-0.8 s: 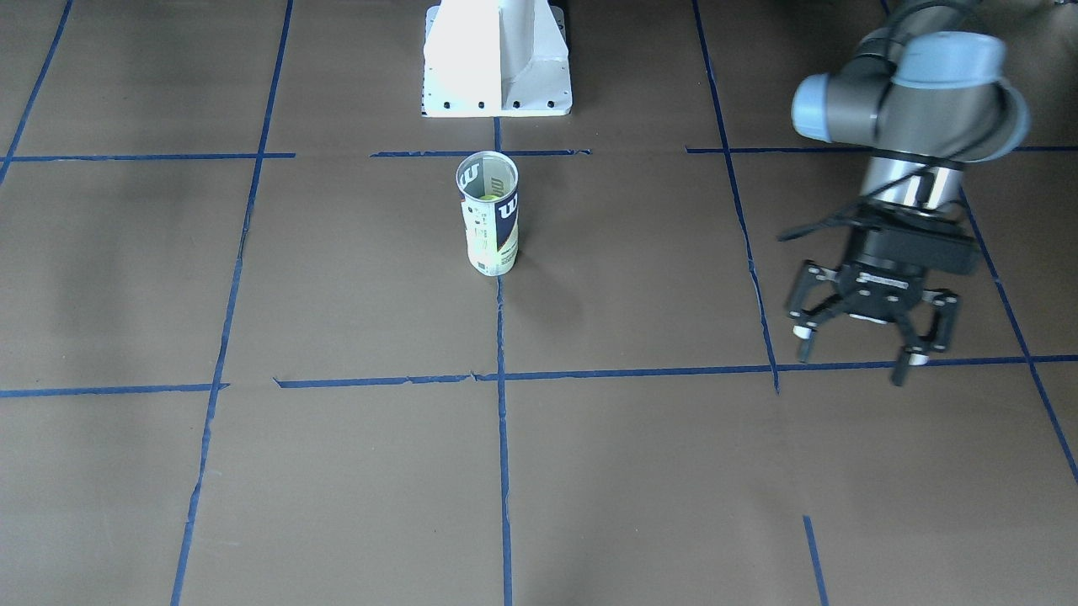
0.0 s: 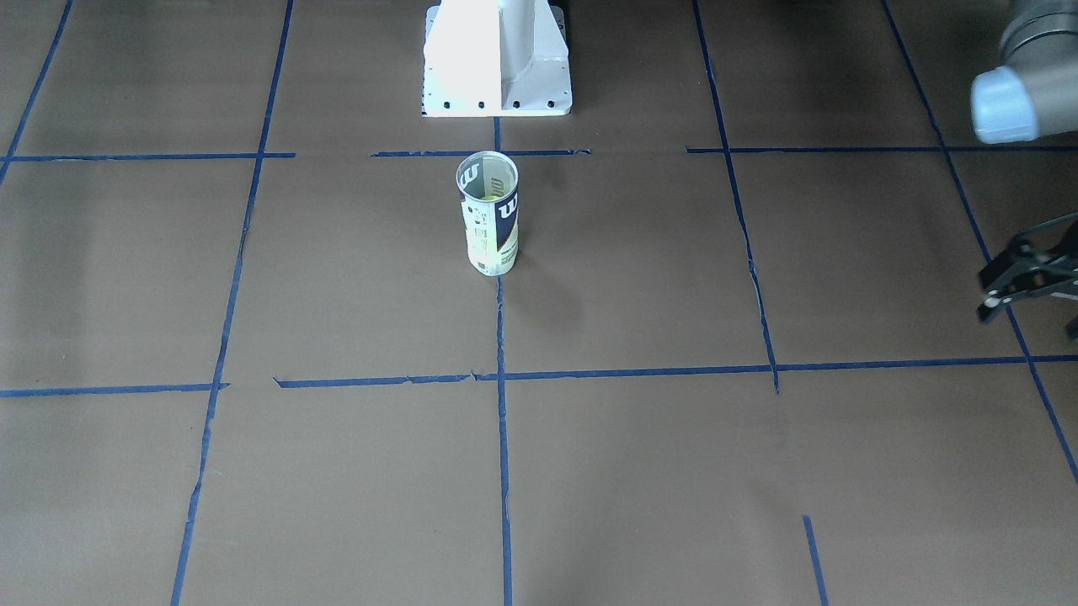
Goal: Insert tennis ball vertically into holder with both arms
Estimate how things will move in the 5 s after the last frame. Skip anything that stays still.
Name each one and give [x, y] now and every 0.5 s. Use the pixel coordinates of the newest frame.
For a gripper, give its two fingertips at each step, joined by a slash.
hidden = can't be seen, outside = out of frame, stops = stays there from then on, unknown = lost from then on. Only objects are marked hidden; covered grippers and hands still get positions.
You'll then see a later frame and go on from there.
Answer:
robot's left gripper: [1070, 332]/[989, 316] outside outside outside outside outside outside outside outside outside outside

